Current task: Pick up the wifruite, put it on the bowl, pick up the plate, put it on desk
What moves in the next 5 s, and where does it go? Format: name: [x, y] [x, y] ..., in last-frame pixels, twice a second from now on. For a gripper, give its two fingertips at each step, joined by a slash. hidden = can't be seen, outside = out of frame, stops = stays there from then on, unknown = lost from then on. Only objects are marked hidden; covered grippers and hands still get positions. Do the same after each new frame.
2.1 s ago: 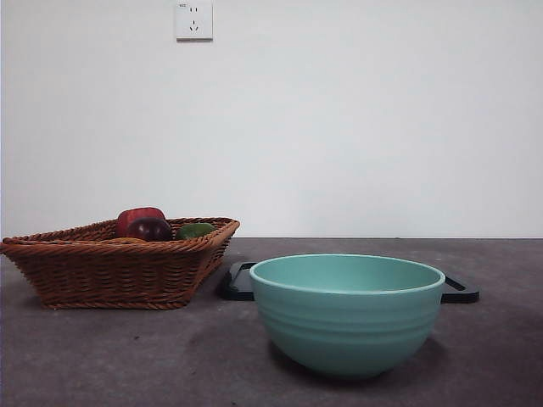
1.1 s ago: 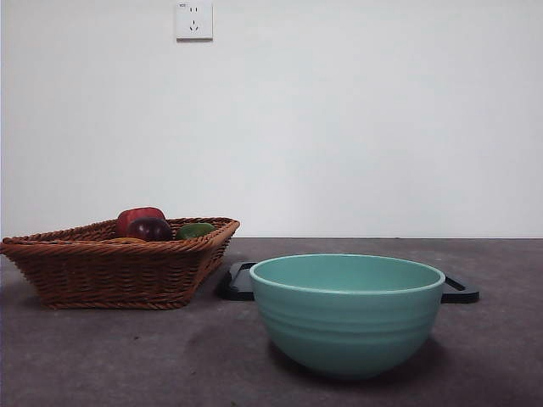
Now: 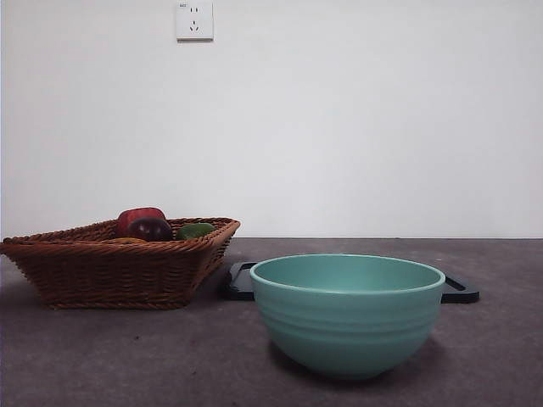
orange fruit: [123, 260] [123, 260] [123, 260] [123, 260] [123, 260] [123, 260] [123, 260] [123, 260] [123, 260] [123, 260] [120, 244]
left gripper: outside outside outside outside outside [40, 92]/[117, 13] [53, 123]/[133, 67] [73, 172]/[158, 155] [88, 237]/[167, 238] [86, 264]/[162, 262] [87, 254]/[147, 256]

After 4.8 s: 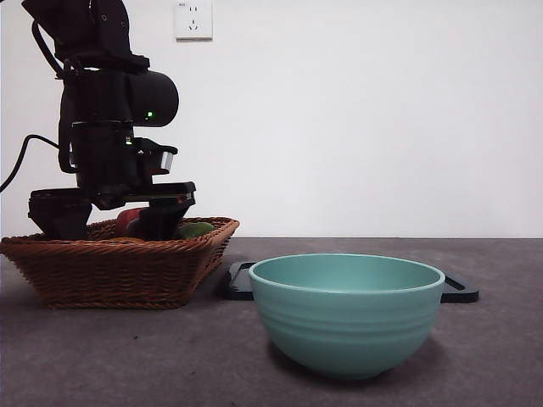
orange fruit: [123, 260] [115, 214] [179, 141] [268, 170] [328, 238] [339, 314] [344, 319] [348, 320] stops
left gripper: [82, 275]/[148, 273] [97, 218]/[147, 227] [152, 145]/[225, 162] [237, 176]/[321, 194] [292, 245]/[381, 259] [300, 321]/[385, 327] [300, 320]/[394, 324] [300, 187]/[414, 158] outside outside outside

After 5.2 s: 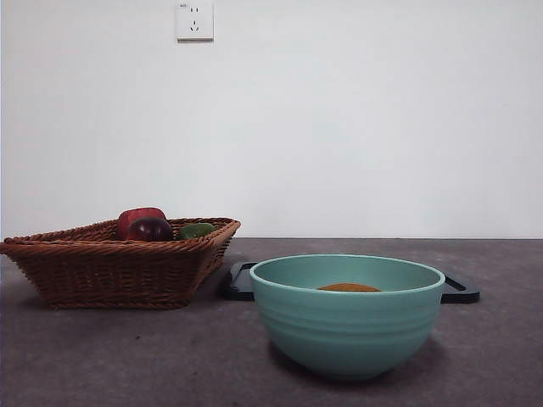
orange fruit: [349, 321] [349, 321] [349, 321] [349, 321] [349, 321] [340, 317] [336, 246] hidden hidden hidden hidden
teal bowl: [347, 314] [347, 314] [347, 314] [347, 314] [347, 314] [340, 313] [333, 241] [328, 236] [332, 253] stops
right gripper: outside outside outside [413, 207]/[502, 232] [400, 305]/[490, 307] [394, 300]/[404, 300] [384, 227]/[391, 228] [368, 224]/[374, 225] [364, 182]/[390, 187] [354, 96]/[411, 107] outside

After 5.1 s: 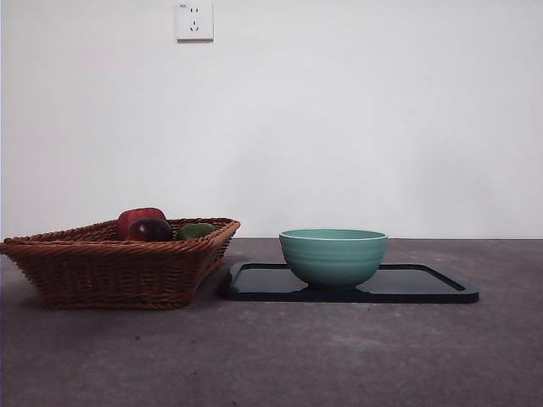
left gripper: outside outside outside outside [198, 74]/[295, 50] [267, 157]/[359, 145] [295, 204]/[376, 200] [303, 232]/[380, 232] [307, 249]/[377, 249] [308, 256]/[365, 256] [311, 244]/[358, 244]

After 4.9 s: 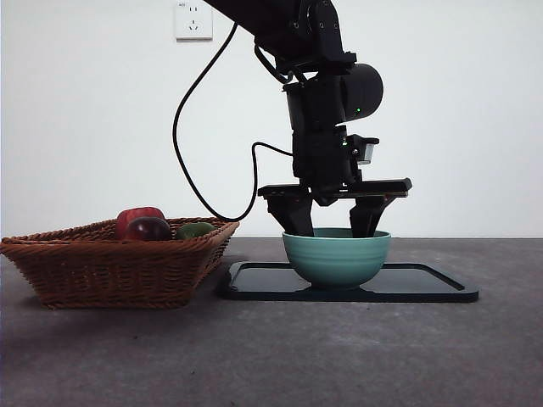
orange fruit: hidden [328, 192] [330, 143] [241, 87] [123, 120] [110, 186] [126, 240] [128, 259] [133, 258] stops
left gripper: [311, 257]/[358, 257] [310, 210]/[356, 214] [310, 145]/[358, 147] [221, 84]/[272, 95] [105, 114]/[157, 133] [91, 184]/[144, 195] [110, 239]/[160, 244] [110, 255]/[162, 258] [96, 216]/[178, 223] [78, 78]/[163, 67] outside

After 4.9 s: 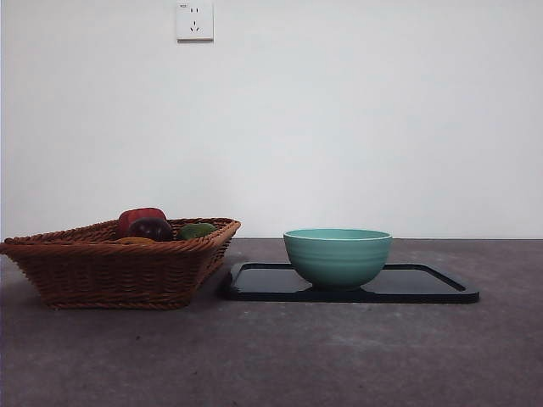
teal bowl: [337, 258] [337, 258] [337, 258] [337, 258] [337, 258] [337, 258] [338, 257] [337, 258] [368, 186] [352, 244] [365, 318]
right gripper: outside outside outside outside [375, 135]/[459, 159] [347, 223]/[419, 234] [371, 246]/[399, 250] [381, 250]/[387, 251] [418, 167]/[425, 168] [412, 224]/[421, 224] [428, 302]/[437, 302]

